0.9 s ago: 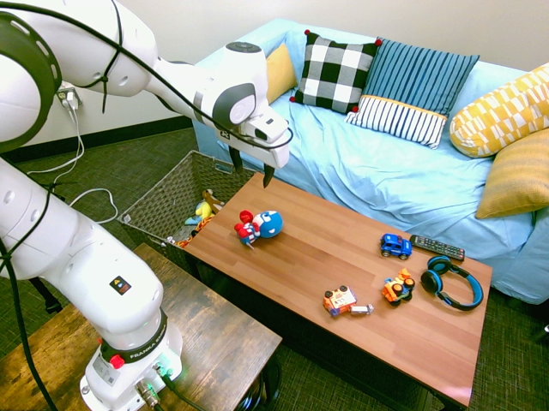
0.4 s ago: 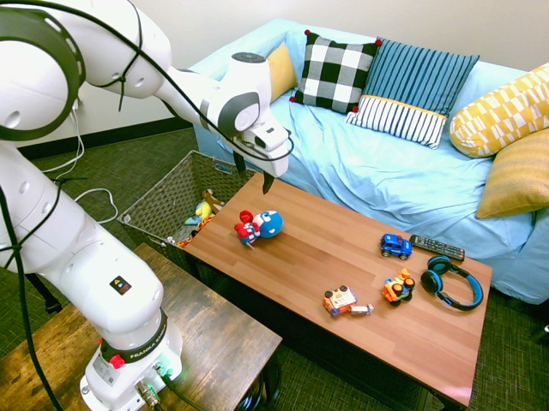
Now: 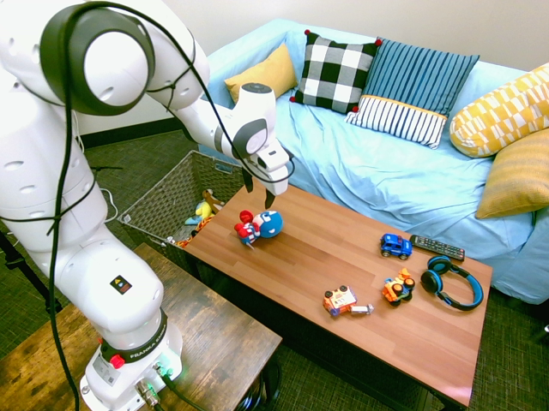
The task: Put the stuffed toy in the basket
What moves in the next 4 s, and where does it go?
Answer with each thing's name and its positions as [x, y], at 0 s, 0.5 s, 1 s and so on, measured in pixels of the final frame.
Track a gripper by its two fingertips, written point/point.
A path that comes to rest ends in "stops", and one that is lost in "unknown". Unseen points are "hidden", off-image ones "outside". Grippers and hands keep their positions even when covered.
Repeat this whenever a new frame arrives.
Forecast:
blue and red stuffed toy: [259, 227] [259, 227] [258, 225] [255, 223] [255, 222] [236, 186] [199, 175] [193, 179] [192, 186]
gripper: [268, 206]/[252, 191] [277, 223]/[263, 208] [278, 229]/[265, 214] [273, 227]/[260, 213] [269, 224]/[259, 214] [245, 179]/[236, 174] [206, 166]/[197, 163] [205, 181]/[197, 178] [201, 182]/[192, 179]

